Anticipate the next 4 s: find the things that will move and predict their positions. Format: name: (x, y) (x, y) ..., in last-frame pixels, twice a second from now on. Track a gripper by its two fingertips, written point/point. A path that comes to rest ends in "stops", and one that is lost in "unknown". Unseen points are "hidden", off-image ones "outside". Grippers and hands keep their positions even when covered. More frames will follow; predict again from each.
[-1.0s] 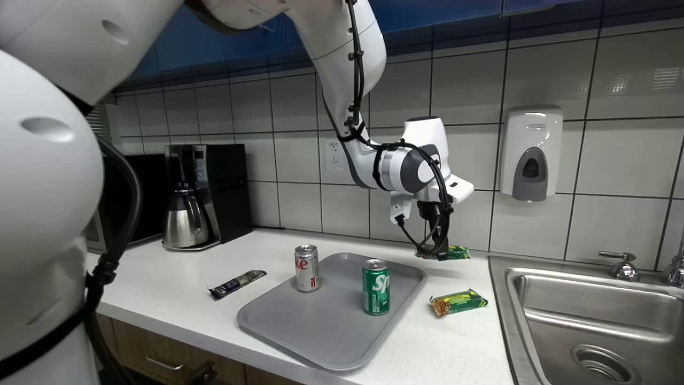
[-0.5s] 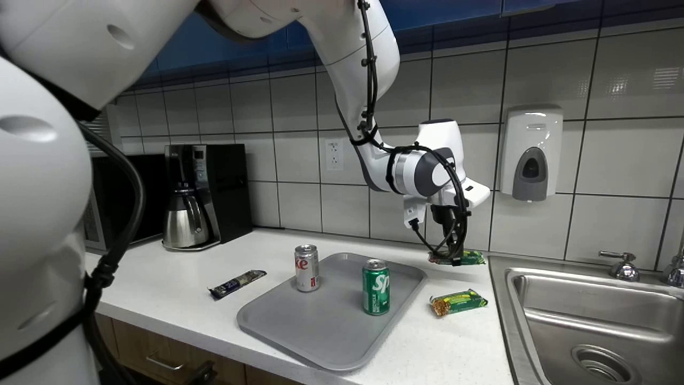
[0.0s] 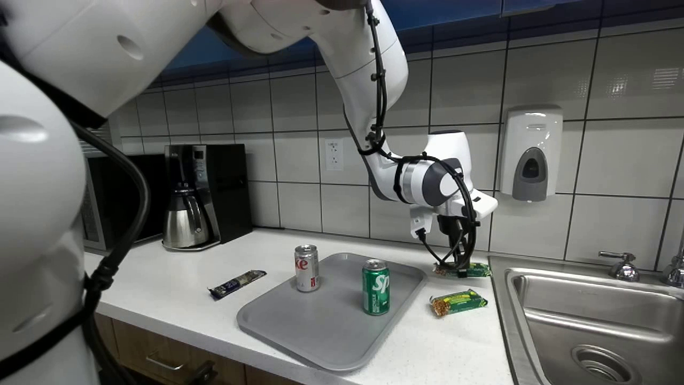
gripper: (464, 278)/(460, 269) (463, 287)/(459, 277) (467, 286)/(457, 266) (467, 281)/(457, 260) (462, 267)/(449, 248) (448, 256)/(434, 238) (428, 247)/(414, 230) (411, 238)/(396, 222) (390, 227)/(374, 212)

